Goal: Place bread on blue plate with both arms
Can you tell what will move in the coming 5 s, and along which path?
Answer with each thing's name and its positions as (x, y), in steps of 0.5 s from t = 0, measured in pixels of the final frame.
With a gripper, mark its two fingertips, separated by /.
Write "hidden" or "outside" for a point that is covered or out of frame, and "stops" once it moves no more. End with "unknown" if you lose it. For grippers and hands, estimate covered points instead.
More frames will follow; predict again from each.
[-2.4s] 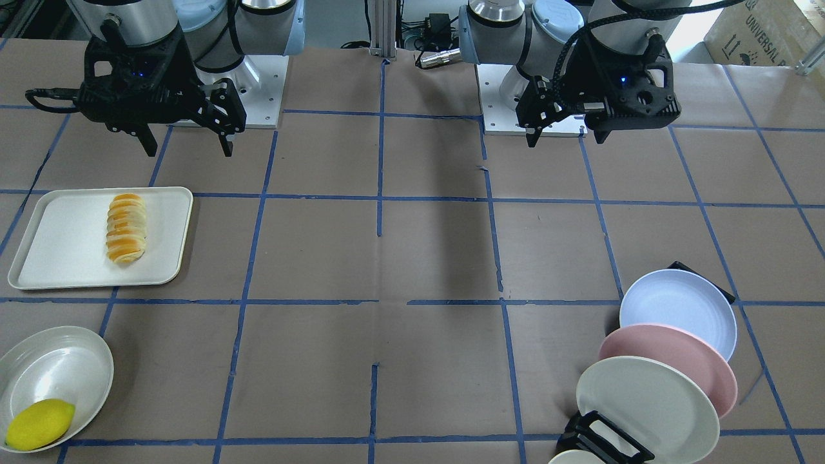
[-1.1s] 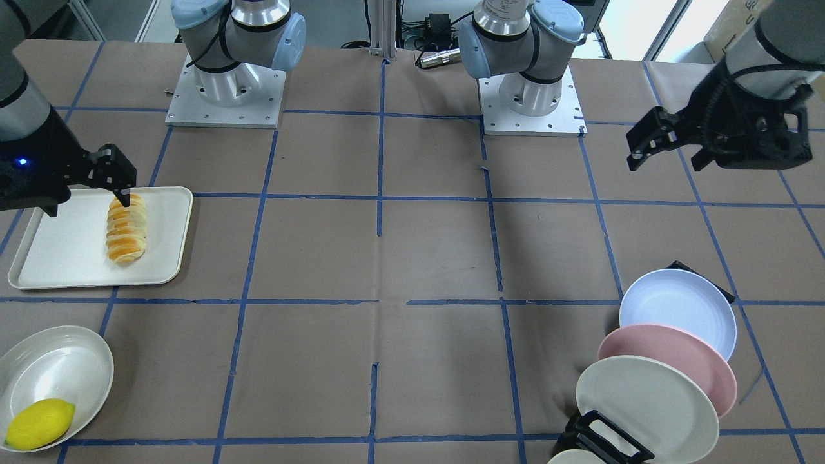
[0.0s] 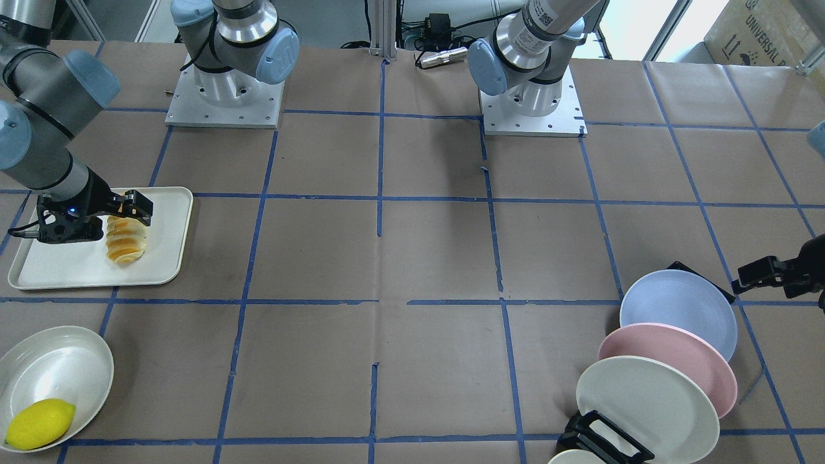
striped bread loaf: (125, 228) (122, 229) (120, 229) (92, 210) (49, 171) (139, 140) (170, 141) (200, 143) (229, 155) (254, 218) (282, 272)
blue plate: (678, 320) (678, 320) (678, 320) (686, 316) (698, 302) (670, 237) (576, 252) (480, 269) (399, 286) (389, 301) (382, 312)
robot's left gripper: (776, 305)/(729, 301) (751, 325)/(712, 321) (732, 328)/(714, 326) (735, 328)/(733, 328) (757, 302)/(755, 301) (729, 240)/(726, 240) (633, 234)/(630, 234) (530, 256)/(528, 256) (448, 299)/(445, 299) (427, 313)/(421, 311) (462, 321)/(421, 309)
robot's right gripper: (150, 226)/(106, 230) (150, 233)/(109, 236) (132, 237)/(116, 239) (79, 219)/(70, 219) (54, 178)/(44, 178) (143, 151)/(132, 151) (217, 147)/(208, 149) (228, 149)/(220, 151) (228, 152)/(220, 154) (236, 202)/(228, 204) (302, 281)/(294, 283)

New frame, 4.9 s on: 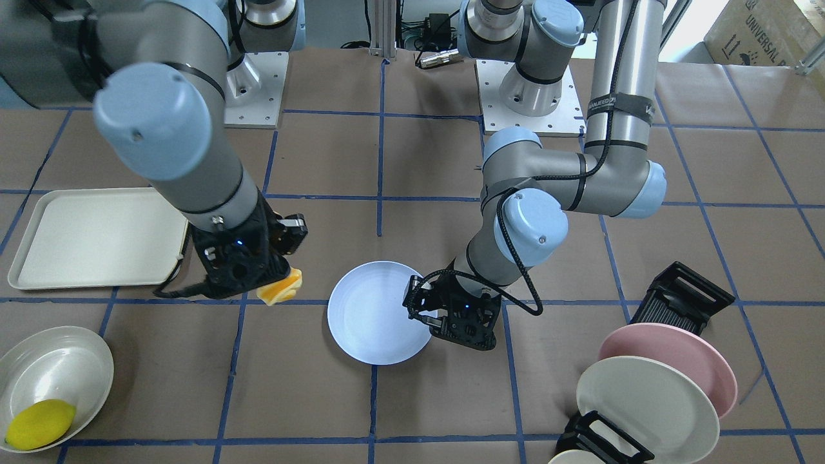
striped bread loaf: (273, 268) (314, 288) (355, 307) (379, 317) (384, 316) stops
robot's left gripper: (447, 323)/(415, 313) (538, 284)/(486, 277) (602, 208)/(542, 206) (608, 161)/(546, 160) (604, 153)/(543, 152) (612, 155)/(550, 156) (625, 153)/(565, 156) stops
robot's right gripper: (281, 264)/(274, 266) (356, 321)/(350, 323) (376, 326)/(370, 329) (384, 321)/(379, 323) (396, 316)/(369, 326) (400, 308)/(353, 324) (366, 325)/(307, 341) (258, 312)/(188, 320) (211, 235)/(139, 240) (218, 178)/(149, 182) (216, 174)/(149, 175)

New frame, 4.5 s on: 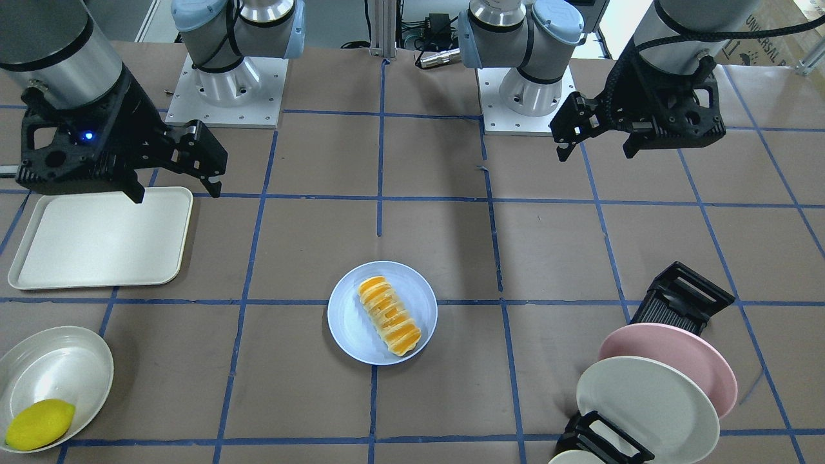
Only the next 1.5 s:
robot's right gripper: (218, 180)/(149, 184) (216, 174)/(149, 175) (214, 170)/(146, 170) (212, 161)/(143, 161)

